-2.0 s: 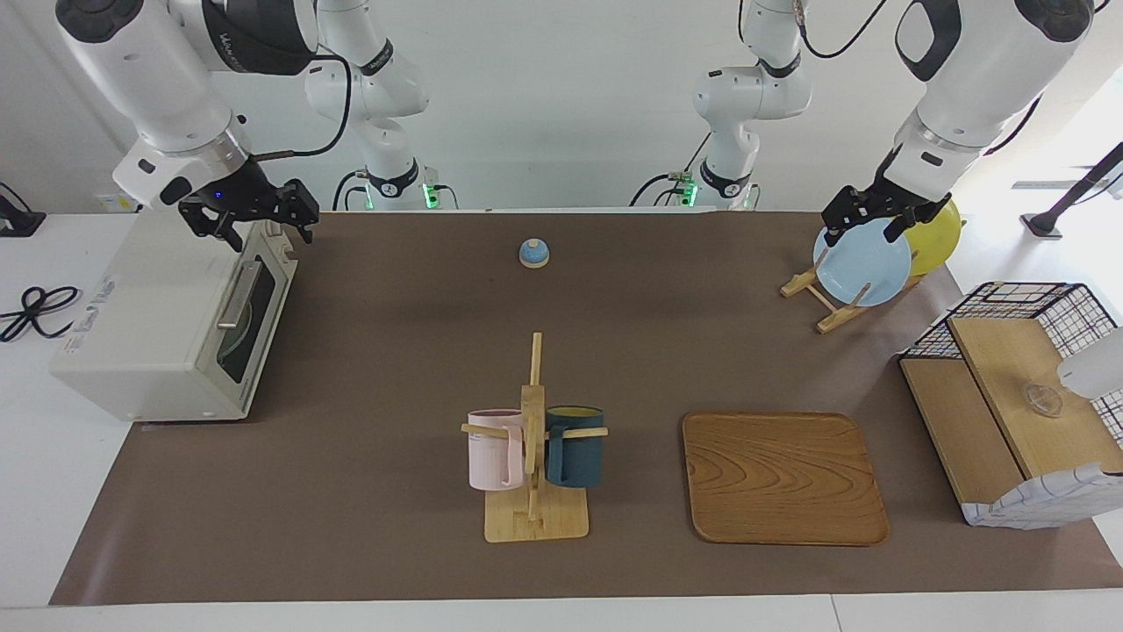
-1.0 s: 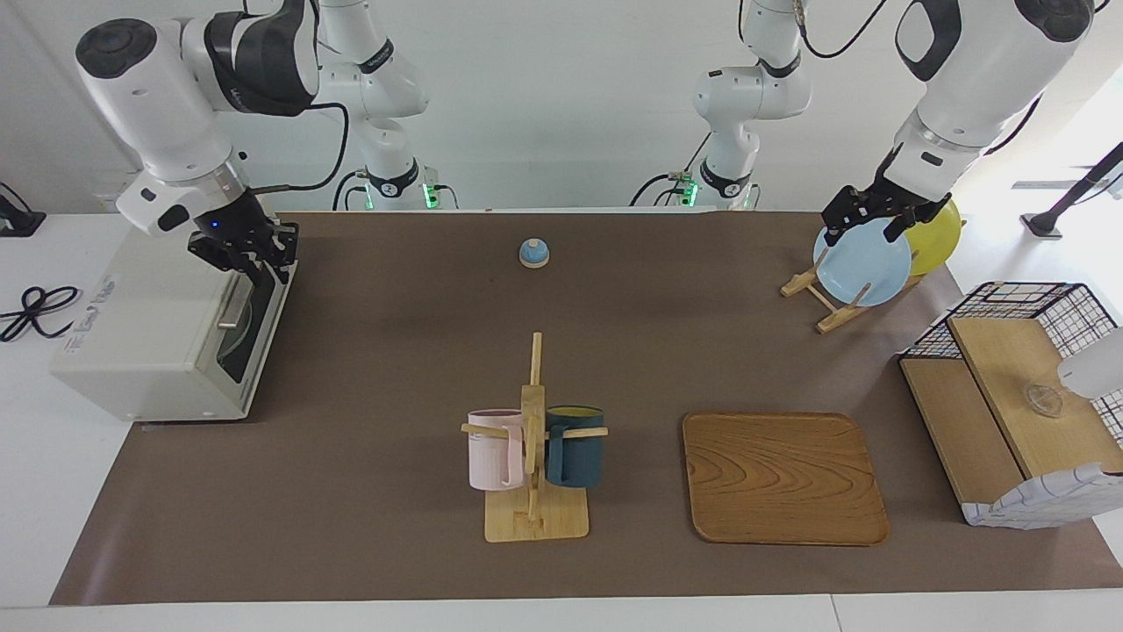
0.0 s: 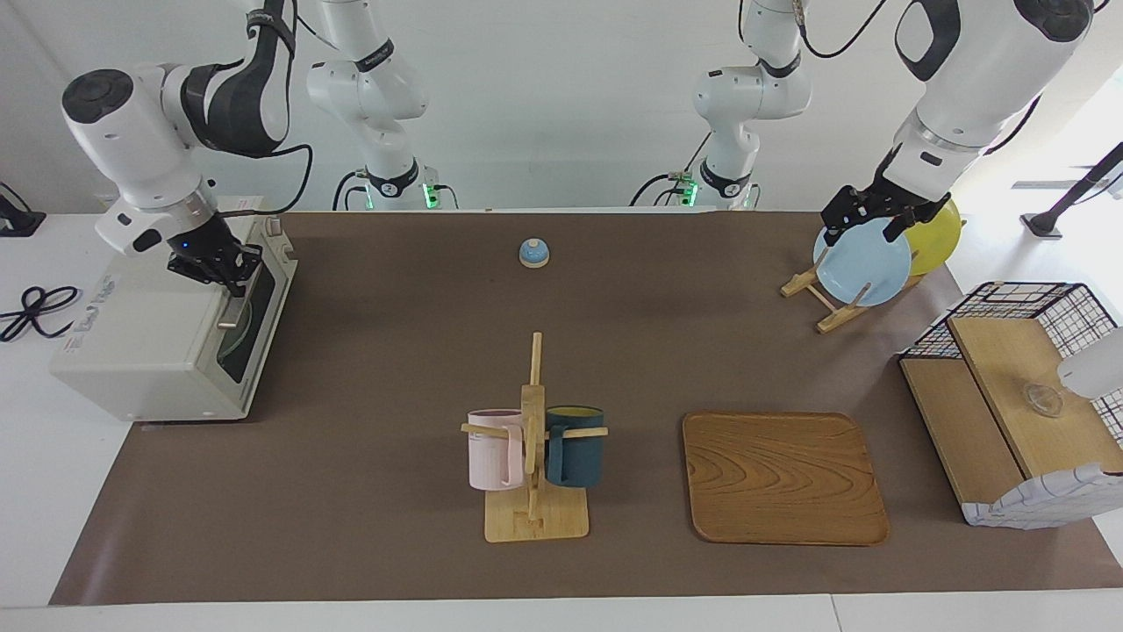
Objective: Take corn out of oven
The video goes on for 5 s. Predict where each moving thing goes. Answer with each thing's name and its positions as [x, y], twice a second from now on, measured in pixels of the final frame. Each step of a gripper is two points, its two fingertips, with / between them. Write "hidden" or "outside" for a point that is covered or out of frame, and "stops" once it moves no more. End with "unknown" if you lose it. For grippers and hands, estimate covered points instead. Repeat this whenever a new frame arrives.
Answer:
oven door with glass window: [253, 320] [254, 320] [274, 327] [293, 336] [305, 344] stops
pale green plate: hidden hidden [251, 328] [251, 328] [251, 328] [251, 328] [251, 328] [251, 328] [251, 328] [248, 328] [286, 335]
yellow corn cob: hidden hidden [223, 323] [232, 323] [242, 327] [246, 327] [246, 327] [246, 327] [243, 327] [241, 327] [290, 330]
robot's right gripper: [234, 295]/[235, 295] [240, 296]/[241, 296] [305, 315]/[305, 315] [341, 342]/[342, 342] [356, 360]/[357, 360] [393, 359]/[393, 359] [321, 326]/[334, 325] [287, 321]/[307, 322] [287, 326]/[305, 326] [296, 325]/[298, 325] [358, 317]/[360, 317]

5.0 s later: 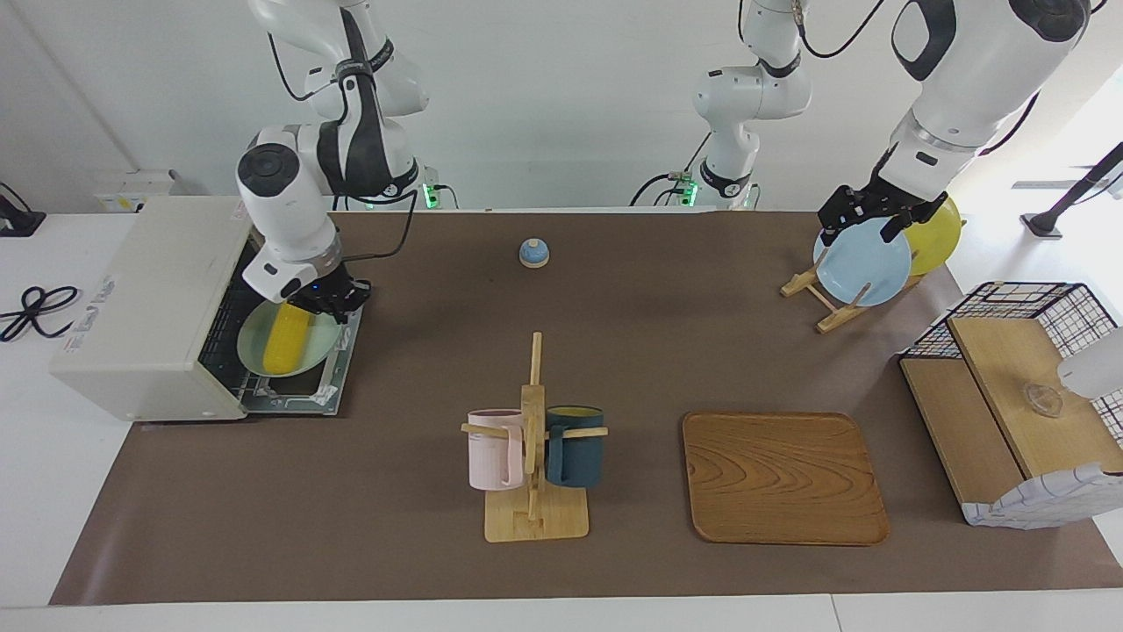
oven door with glass window: [307, 346] [307, 346] [307, 346] [307, 346] [307, 346] [307, 346] [307, 346] [307, 346] [301, 342] [278, 330] [253, 320]
pale green plate: [286, 335] [418, 328] [472, 323] [534, 343] stops
yellow corn cob: [290, 330] [402, 325] [456, 321] [520, 336] stops
robot's left gripper: [830, 242]/[885, 237] [834, 246]/[890, 242] [837, 248]/[892, 243] [838, 252]/[894, 247] [834, 257]/[891, 252] [731, 276]/[786, 277] [585, 313]/[635, 314] [529, 346]/[577, 350] [509, 352]/[556, 358] [504, 345]/[549, 352] [514, 351]/[540, 354]
robot's right gripper: [358, 317]/[360, 317] [465, 310]/[467, 310] [560, 318]/[562, 318] [577, 335]/[584, 334] [551, 314]/[561, 314] [425, 322]/[425, 322] [367, 335]/[367, 335] [361, 336]/[361, 336] [355, 330]/[355, 330] [269, 300]/[270, 300] [236, 277]/[236, 277]

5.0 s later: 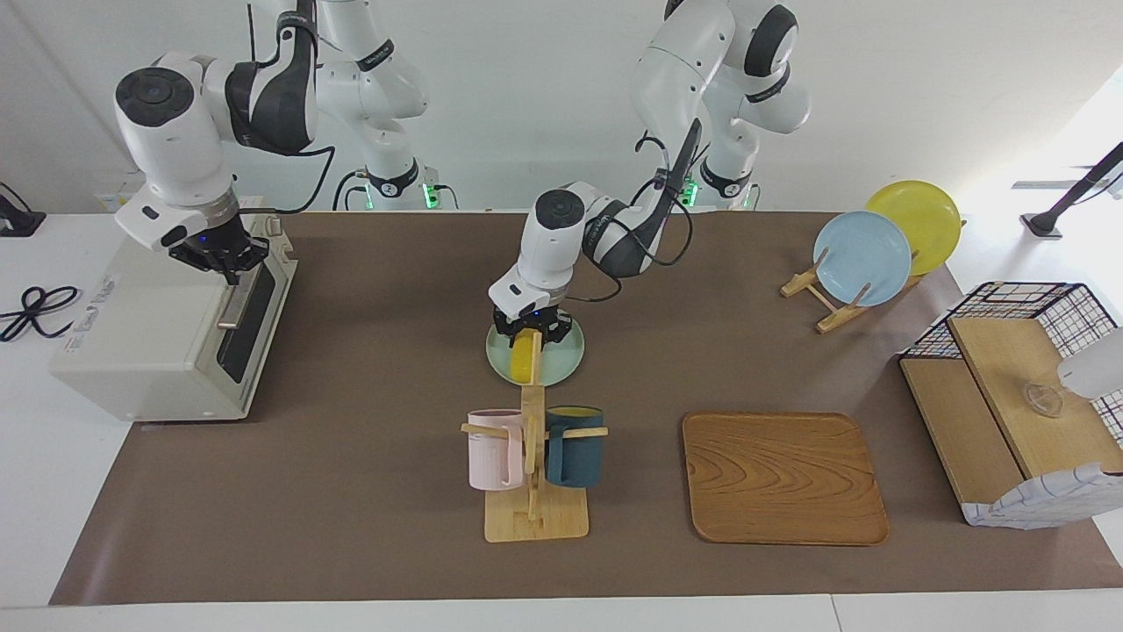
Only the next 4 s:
yellow corn cob: [526, 341] [611, 345] [770, 388] [787, 462] [790, 484] stops
robot's left gripper: [514, 351]/[540, 354] [589, 345]/[618, 346] [751, 397]/[780, 395] [782, 487]/[809, 484] [774, 496]/[807, 494] [815, 454]/[869, 449] [864, 292]/[922, 286] [861, 216]/[917, 211] [854, 225]/[906, 219]
robot's right gripper: [236, 277]/[236, 277] [273, 248]/[281, 247] [264, 247]/[301, 243] [253, 244]/[316, 238] stops

